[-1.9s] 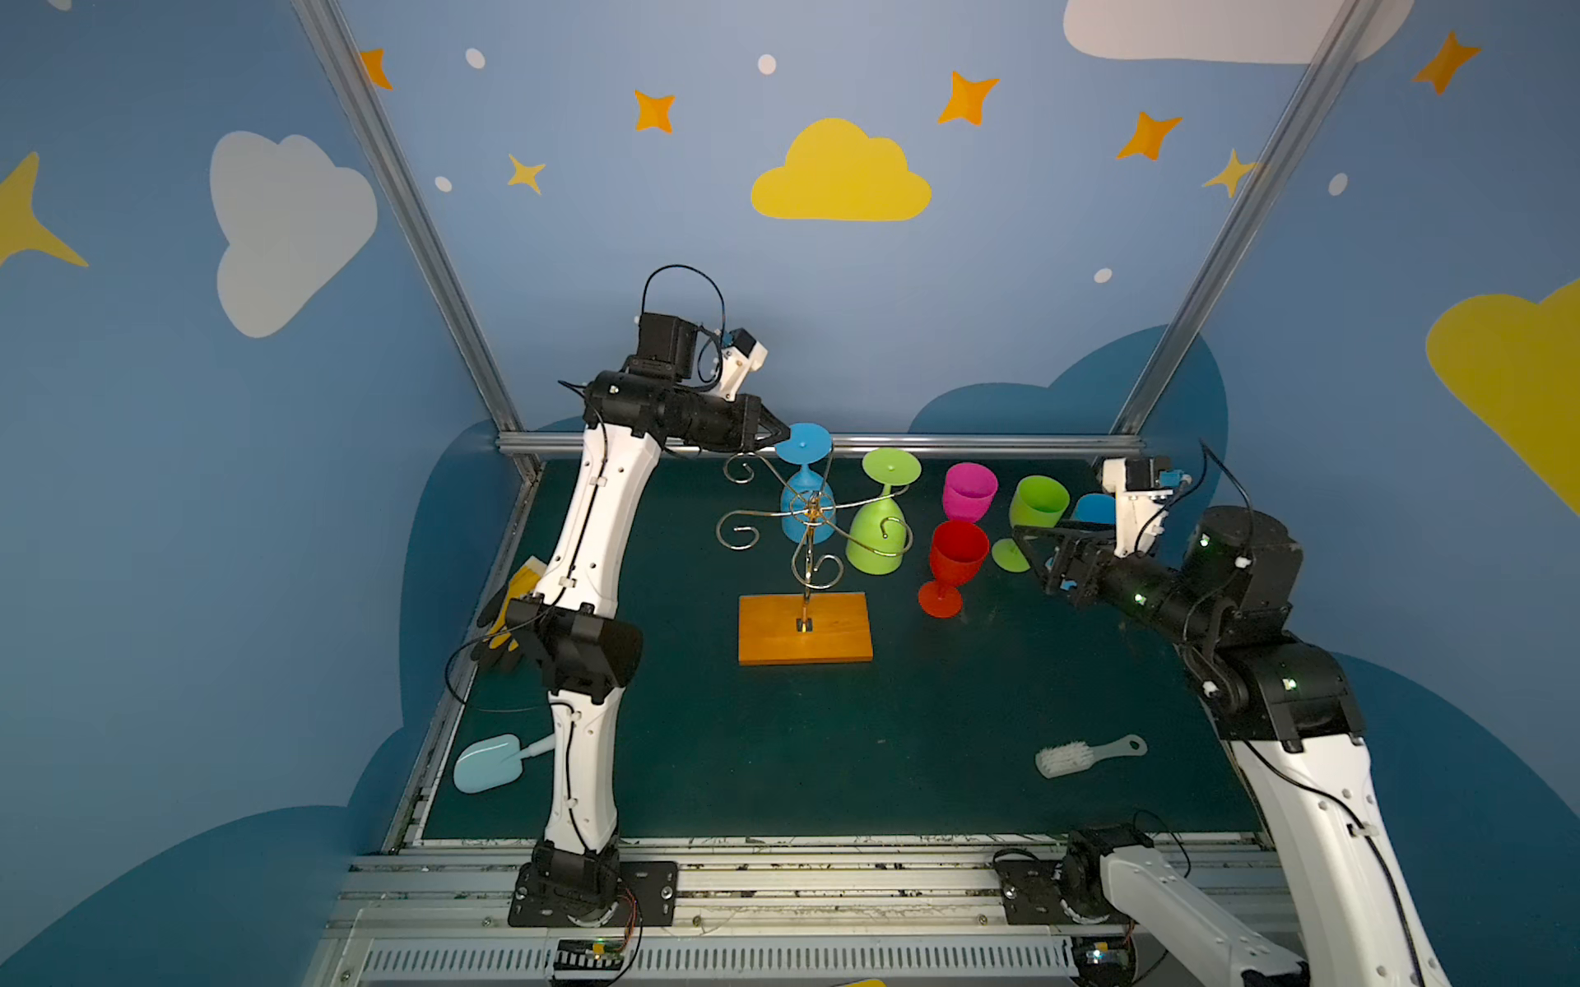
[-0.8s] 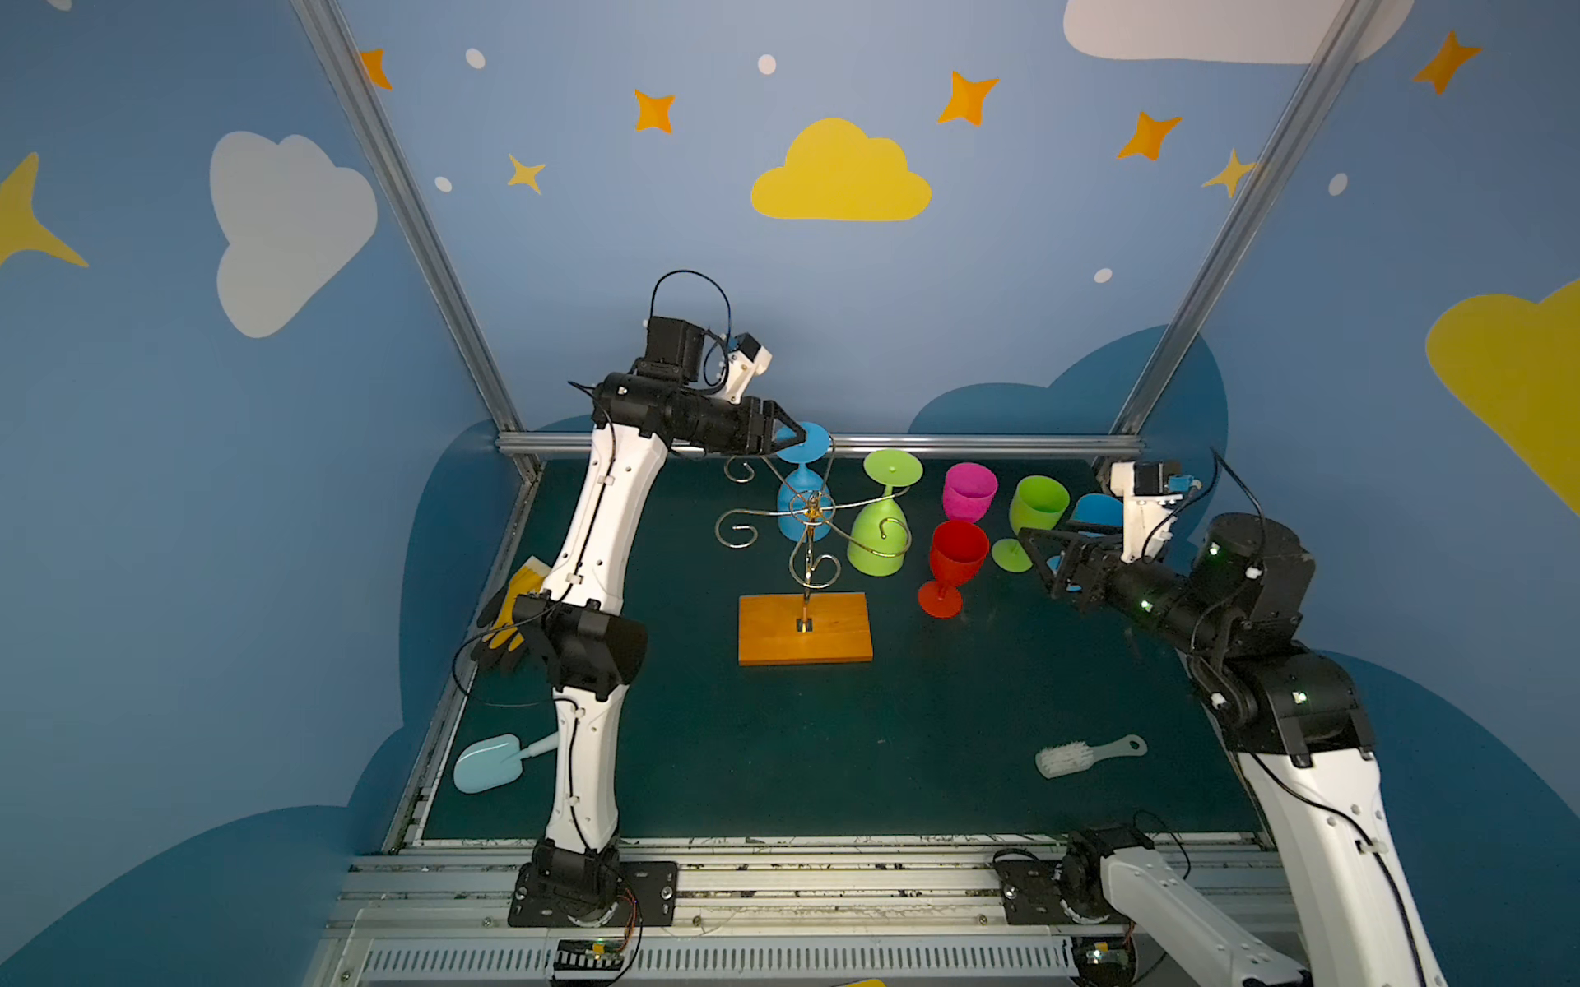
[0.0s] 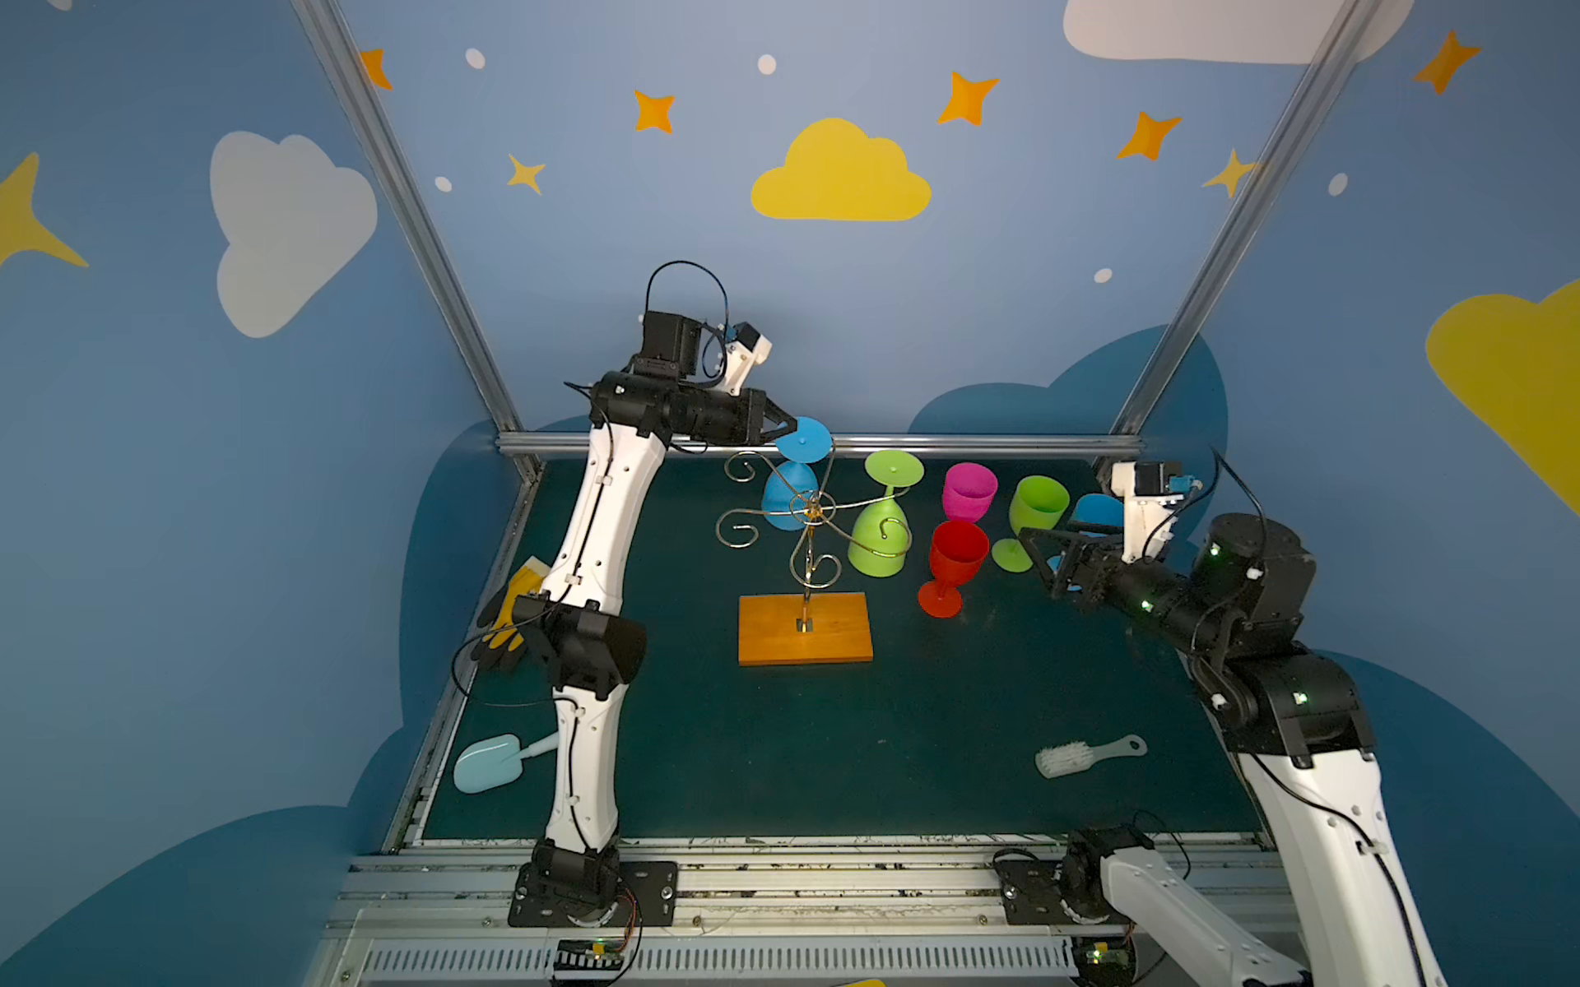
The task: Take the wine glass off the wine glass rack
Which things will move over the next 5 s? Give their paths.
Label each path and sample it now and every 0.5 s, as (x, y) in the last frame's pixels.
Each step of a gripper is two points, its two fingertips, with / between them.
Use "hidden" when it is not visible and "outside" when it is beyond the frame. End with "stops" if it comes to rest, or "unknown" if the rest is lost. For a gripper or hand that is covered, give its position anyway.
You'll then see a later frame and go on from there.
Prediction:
blue wine glass: (793, 479) (785, 461) (781, 456) (786, 452) (793, 446) (800, 444) (806, 445) (805, 453) (800, 460) stops

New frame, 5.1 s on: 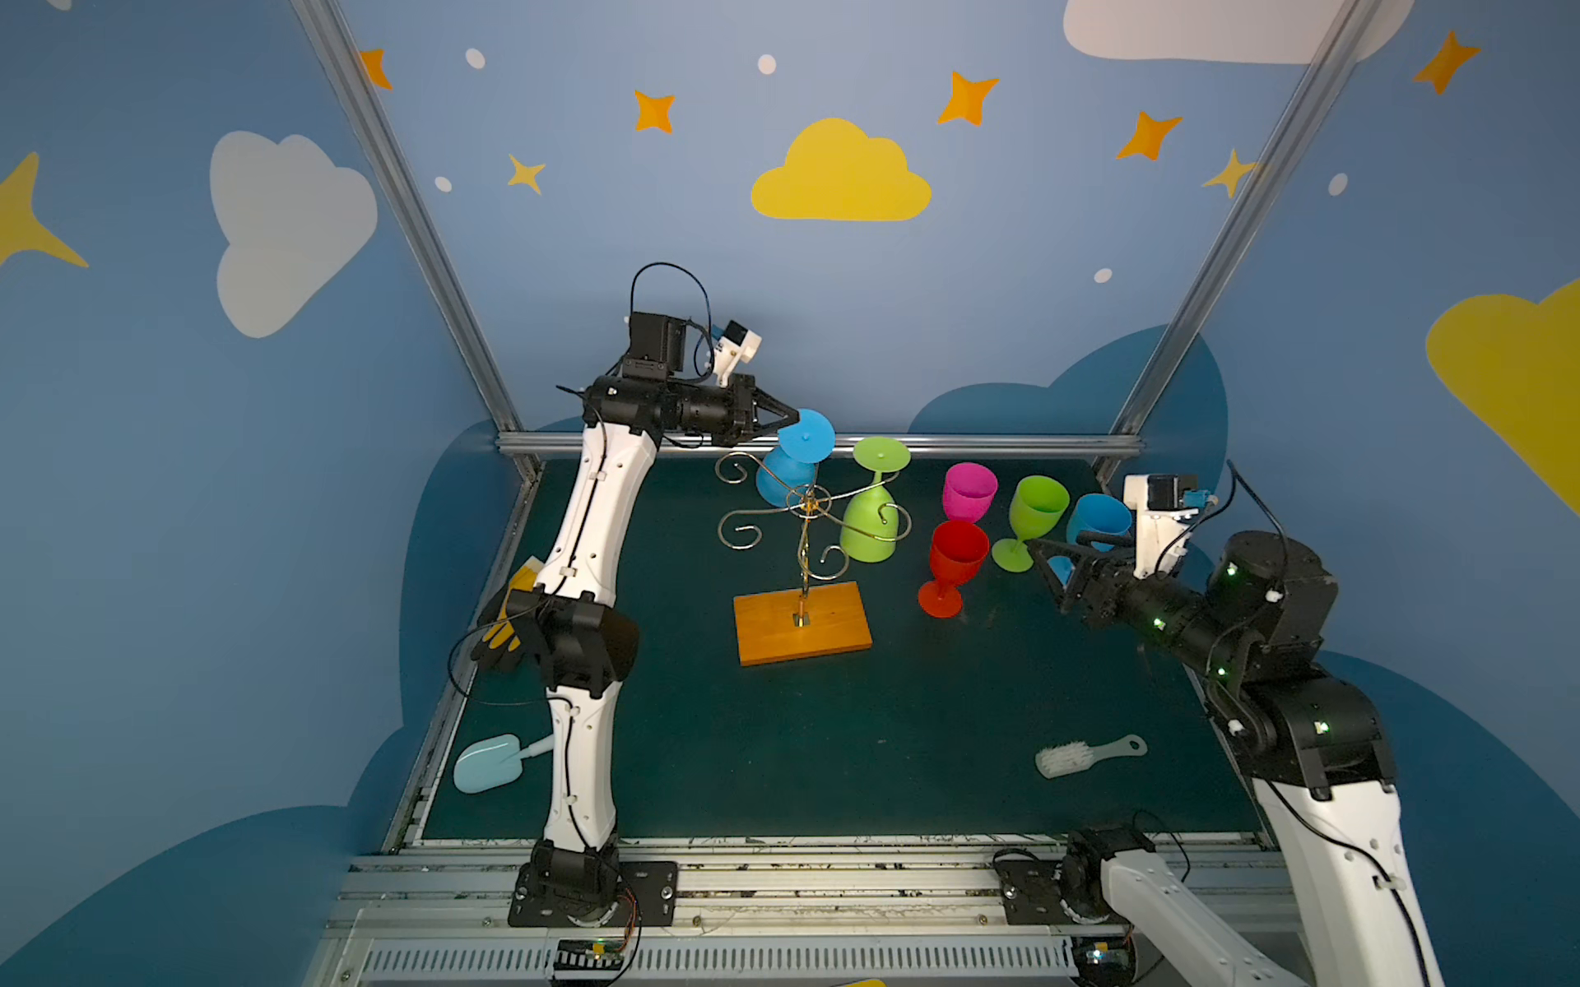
blue wine glass: (793, 459) (789, 457) (784, 457) (770, 458) (730, 430) (698, 363) (770, 354) (848, 362) (869, 387) (892, 393) (916, 396)
left gripper: (800, 415)/(800, 422) (794, 411)/(794, 419) (787, 411)/(787, 419) (774, 411)/(774, 419) (727, 380)/(727, 388) (681, 315)/(681, 322) (746, 301)/(746, 310) (818, 303)/(818, 312) (837, 325)/(837, 335) (840, 335)/(840, 344) (841, 342)/(841, 352)
right gripper: (1030, 540)/(1079, 533) (1030, 540)/(1079, 533) (1030, 540)/(1079, 533) (1030, 540)/(1079, 533) (1028, 540)/(1078, 532) (1022, 530)/(1064, 522) (974, 499)/(1020, 467) (923, 470)/(974, 410) (880, 447)/(927, 381) (886, 446)/(936, 395) (900, 449)/(953, 414)

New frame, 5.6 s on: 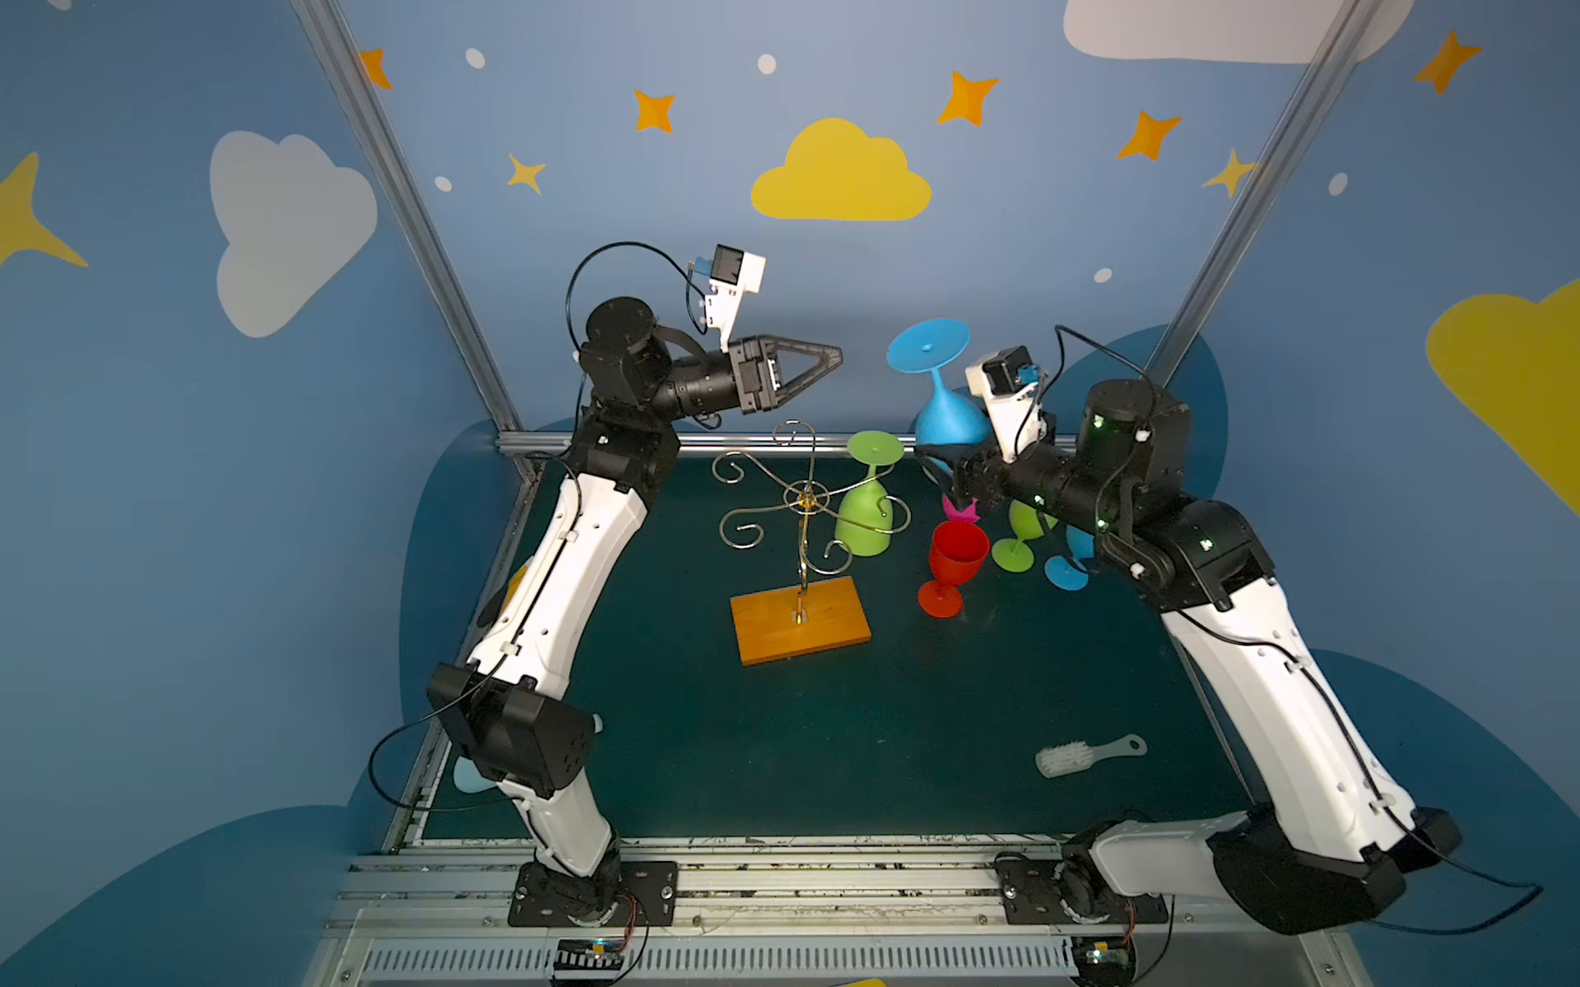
blue wine glass: (943, 400) (934, 449) (922, 483) (908, 496) (901, 489) (891, 449) (891, 446) (890, 450) (933, 459) (1025, 527) (1040, 619)
left gripper: (842, 350)/(842, 360) (857, 378)/(863, 405) (870, 397)/(879, 432) (872, 408)/(880, 432) (849, 414)/(856, 425) (822, 397)/(822, 405) (820, 398)/(820, 406) (820, 405)/(820, 412) (780, 396)/(801, 412) (699, 382)/(757, 403) (648, 391)/(712, 402)
right gripper: (916, 452)/(973, 437) (905, 487)/(962, 468) (894, 513)/(950, 490) (883, 525)/(940, 500) (900, 530)/(955, 502) (945, 528)/(992, 493) (950, 504)/(986, 483) (937, 475)/(955, 465) (986, 477)/(993, 471) (1080, 545)/(1087, 538) (1083, 619)/(1088, 611)

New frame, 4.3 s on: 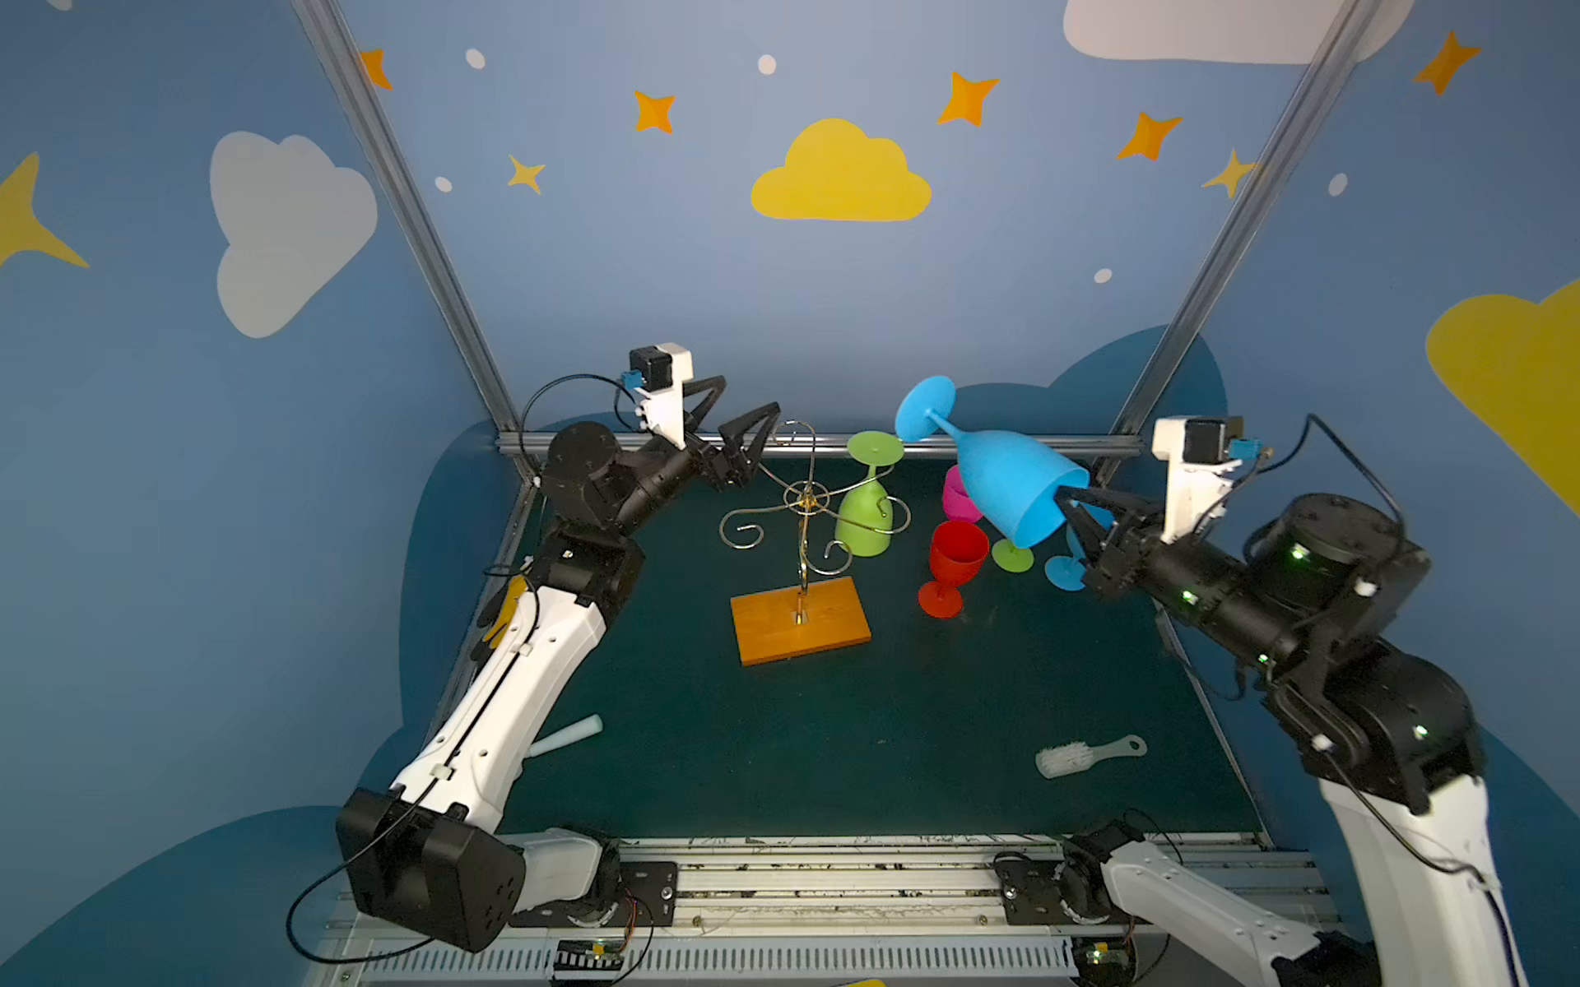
blue wine glass: (1000, 471) (1064, 609) (1004, 632) (958, 637) (943, 624) stops
left gripper: (723, 380)/(778, 407) (662, 385)/(726, 397) (626, 399)/(692, 410) (607, 412)/(676, 422) (600, 412)/(671, 422) (595, 415)/(669, 424) (581, 431)/(658, 436) (575, 437)/(654, 444) stops
right gripper: (1057, 496)/(1064, 489) (1116, 619)/(1121, 612) (1033, 619)/(1038, 610) (970, 612)/(975, 602) (953, 590)/(960, 582) (975, 563)/(990, 535) (937, 485)/(956, 467) (904, 442)/(921, 432) (894, 440)/(903, 433) (888, 438)/(892, 431) (884, 438)/(887, 431)

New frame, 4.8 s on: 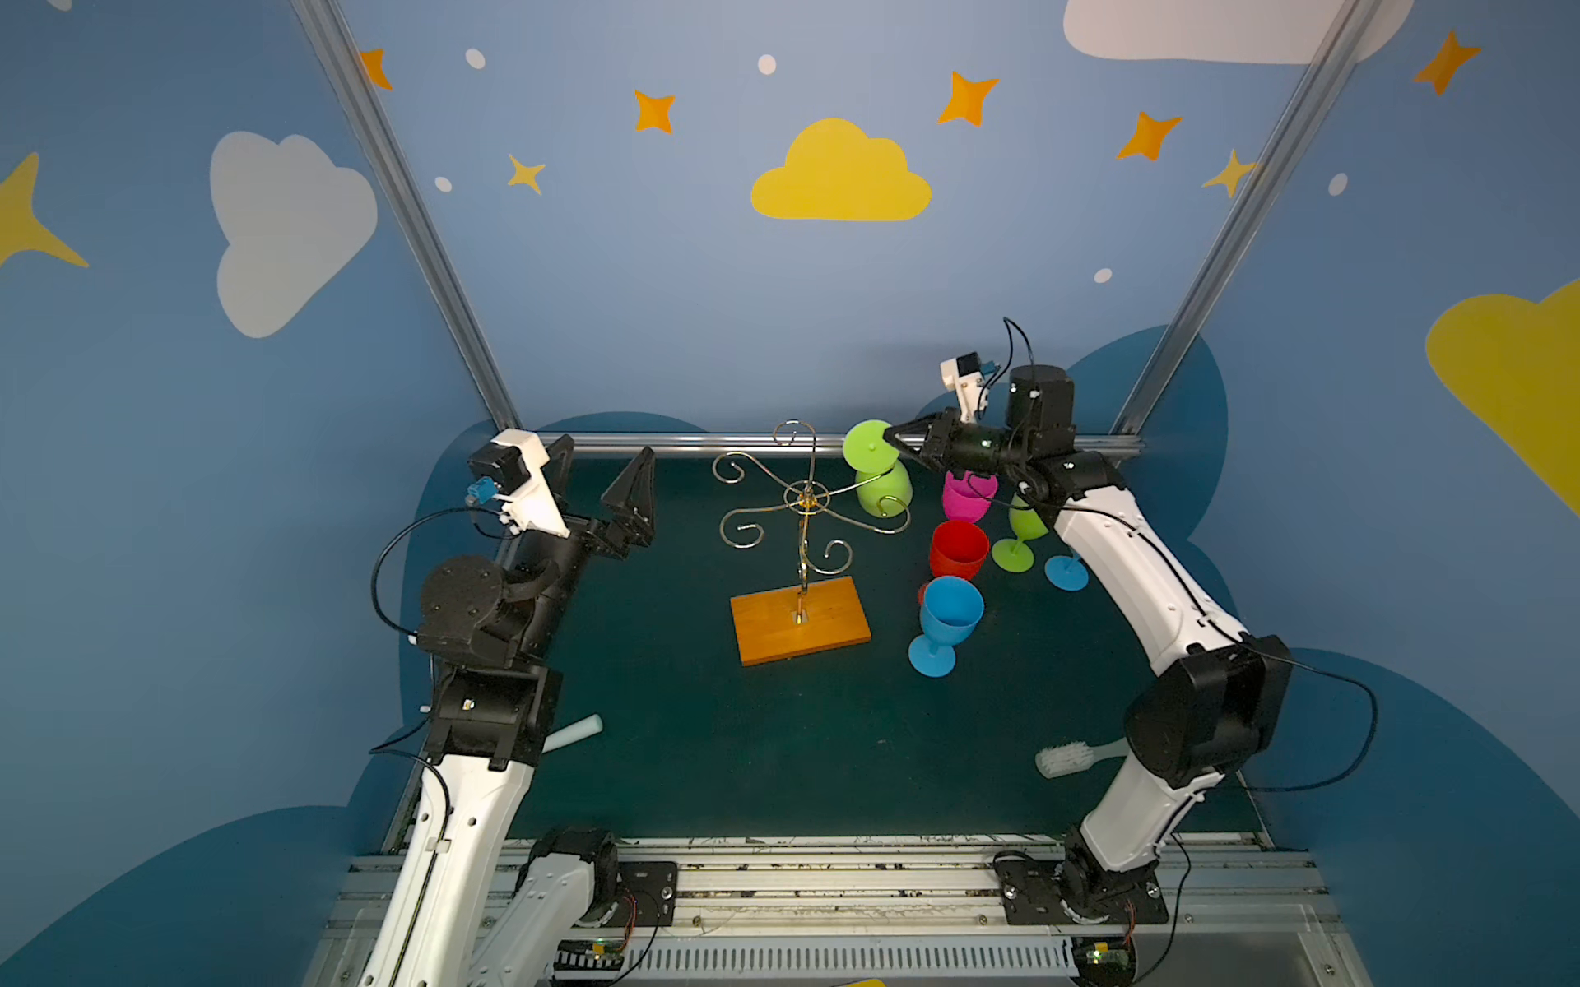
green wine glass: (879, 471) (877, 475) (875, 480) (860, 470) (848, 447) (870, 435) (884, 439) (899, 444) (879, 451) stops
left gripper: (568, 437)/(649, 447) (567, 437)/(649, 447) (566, 437)/(649, 447) (565, 438)/(649, 448) (571, 439)/(652, 450) (648, 444)/(705, 456) (757, 453)/(786, 462) (866, 461)/(866, 469) (868, 461)/(868, 468) (851, 446)/(851, 455) (850, 442)/(850, 452)
right gripper: (884, 437)/(886, 429) (885, 441)/(887, 433) (886, 445)/(888, 438) (872, 435)/(875, 428) (860, 413)/(862, 405) (878, 411)/(881, 403) (890, 429)/(892, 421) (901, 447)/(904, 439) (894, 463)/(911, 448) (900, 485)/(941, 450) (890, 500)/(943, 441)

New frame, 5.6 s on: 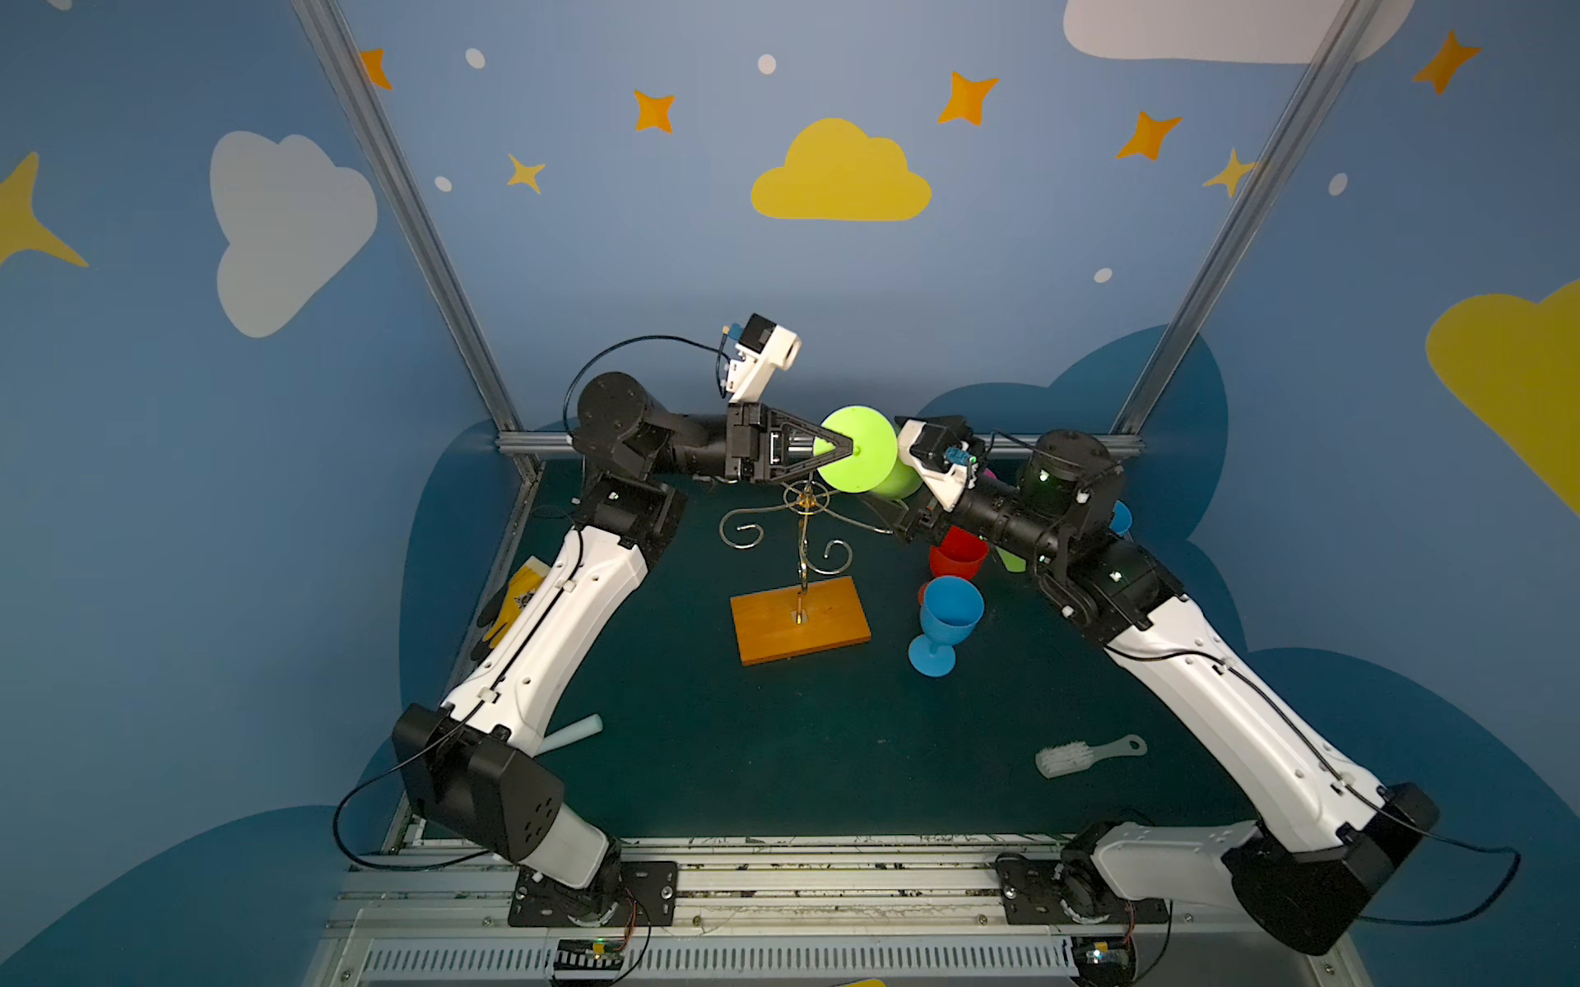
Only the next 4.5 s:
green wine glass: (874, 456) (876, 453) (933, 452) (908, 508) (876, 531) (884, 538) (891, 526) (891, 521) (909, 548) (926, 576)
left gripper: (852, 442)/(852, 452) (850, 436)/(850, 446) (812, 434)/(827, 466) (815, 437)/(832, 493) (829, 447)/(844, 496) (822, 452)/(842, 481) (812, 456)/(820, 464) (810, 459)/(817, 464) (724, 448)/(760, 453) (639, 436)/(702, 441)
right gripper: (864, 498)/(913, 432) (858, 494)/(911, 431) (904, 498)/(968, 474) (884, 545)/(948, 516) (862, 570)/(926, 535) (866, 572)/(928, 540) (936, 558)/(978, 518) (945, 535)/(965, 511) (971, 560)/(986, 541) (997, 585)/(1006, 570)

